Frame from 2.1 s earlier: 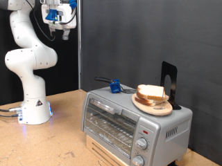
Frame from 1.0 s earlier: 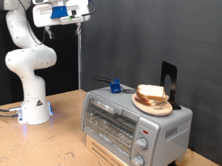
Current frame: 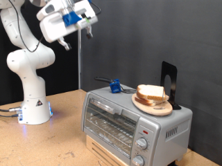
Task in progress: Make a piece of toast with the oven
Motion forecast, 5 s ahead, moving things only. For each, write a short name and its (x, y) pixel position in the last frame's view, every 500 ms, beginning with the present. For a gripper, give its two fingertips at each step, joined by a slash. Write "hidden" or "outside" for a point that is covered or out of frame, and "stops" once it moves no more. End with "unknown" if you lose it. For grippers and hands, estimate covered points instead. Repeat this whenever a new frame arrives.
glass toaster oven door: (109, 125) (109, 125) (109, 125) (109, 125) (109, 125) (109, 125) (108, 126) (105, 128) (101, 131) (97, 135) (95, 139)
gripper: (70, 49)/(89, 40) (74, 52)/(91, 43) (84, 73)/(100, 63) (85, 86)/(101, 77) (83, 90)/(100, 81) (78, 104)/(96, 96) (77, 107)/(96, 99) (68, 110)/(87, 103) (59, 115)/(80, 108) (53, 124)/(75, 118) (51, 130)/(74, 124)

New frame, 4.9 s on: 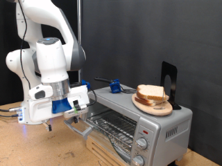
glass toaster oven door: (95, 138) (93, 142) (91, 147) (89, 151) (88, 156) (87, 157) stops
gripper: (52, 129)/(75, 123) (46, 133)/(70, 127) (39, 141)/(63, 136) (37, 154)/(62, 150) (34, 161)/(59, 156) (23, 162)/(48, 159) (20, 158)/(44, 154) (39, 141)/(60, 130) (49, 116)/(67, 101) (52, 99)/(70, 84) (74, 85)/(90, 68)

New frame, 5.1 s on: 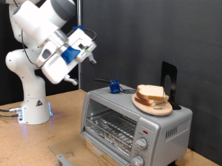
gripper: (79, 82)/(94, 66) (96, 71)/(108, 60) (103, 67)/(109, 56) (112, 59)/(113, 52) (113, 62)/(115, 55) (112, 65)/(114, 61) (112, 73)/(113, 70) (111, 79)/(112, 75) (113, 85)/(113, 80) (114, 88)/(114, 82) (115, 90)/(115, 84)

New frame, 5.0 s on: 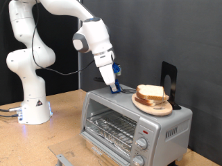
black-handled fork with blue grip block: (115, 86) (115, 85) (115, 81) (116, 78) (109, 73) (97, 71) (87, 72) (88, 75) (87, 81) (93, 76) (100, 71)
gripper: (115, 90)/(115, 84) (115, 89)/(115, 86) (118, 85)/(118, 82) (117, 81)/(117, 78) (107, 76)/(108, 73) (90, 75)/(93, 72) (82, 76)/(86, 73) (84, 78)/(87, 75) (84, 85)/(85, 82) (90, 79)/(90, 76) (97, 73)/(97, 70)

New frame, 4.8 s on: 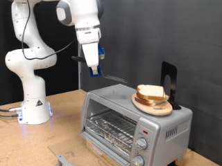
black-handled fork with blue grip block: (97, 70) (103, 73) (110, 76) (112, 75) (110, 77) (114, 82) (119, 88) (124, 91) (127, 91) (129, 91) (127, 89)
slice of white bread: (151, 92) (151, 92) (151, 92) (152, 92) (151, 93) (151, 95) (151, 96) (152, 97) (153, 96) (153, 95) (151, 92)
gripper: (95, 73)/(95, 70) (101, 76)/(101, 73) (107, 80)/(107, 76) (109, 77)/(109, 73) (107, 80)/(107, 76) (111, 86)/(112, 81) (117, 91)/(118, 86) (121, 94)/(122, 91) (125, 95)/(125, 91) (128, 95)/(128, 91) (124, 93)/(124, 90)

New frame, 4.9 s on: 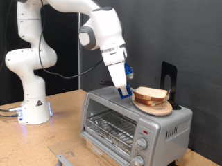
black-handled fork with blue grip block: (127, 90) (125, 84) (122, 77) (113, 79) (99, 81) (80, 81) (74, 83) (67, 96) (64, 112) (63, 123) (66, 122)
slice of white bread: (151, 94) (148, 85) (146, 76) (136, 78) (121, 80) (102, 81) (96, 82) (88, 96) (85, 114) (84, 126) (87, 124)
gripper: (125, 94)/(125, 91) (122, 88)/(123, 85) (120, 81)/(121, 78) (115, 83)/(116, 80) (95, 84)/(97, 80) (76, 86)/(80, 82) (71, 87)/(75, 83) (63, 101)/(67, 96) (60, 118)/(64, 113) (59, 128)/(64, 122) (62, 127)/(64, 122)

